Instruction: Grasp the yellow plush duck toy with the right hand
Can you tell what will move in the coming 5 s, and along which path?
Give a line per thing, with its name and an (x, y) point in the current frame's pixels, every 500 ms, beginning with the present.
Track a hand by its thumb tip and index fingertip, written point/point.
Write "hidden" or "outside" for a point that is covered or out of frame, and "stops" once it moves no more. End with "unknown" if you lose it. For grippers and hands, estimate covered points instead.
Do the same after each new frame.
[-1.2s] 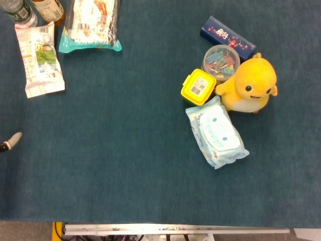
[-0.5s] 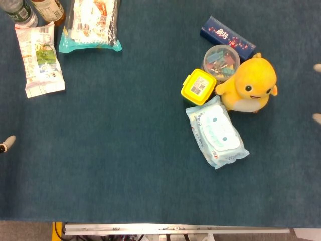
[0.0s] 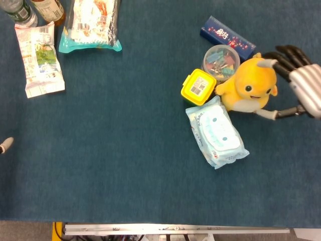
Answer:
right robot hand: (255, 111)/(257, 64) (233, 102)/(232, 59) (221, 103)/(216, 65) (214, 112)/(210, 71) (223, 107)/(220, 64) (221, 103)/(218, 64) (216, 113)/(211, 73) (217, 118)/(211, 76) (219, 120)/(213, 77) (225, 103)/(222, 63) (229, 92)/(227, 50)

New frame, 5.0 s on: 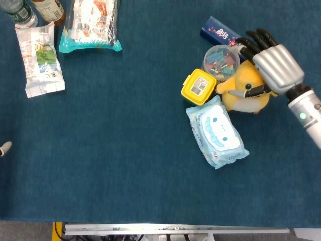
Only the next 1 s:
left robot hand: (11, 142)/(0, 103) (5, 142)/(0, 103) (11, 135)/(0, 96)
right robot hand: (229, 92)/(227, 50) (261, 90)/(260, 40) outside

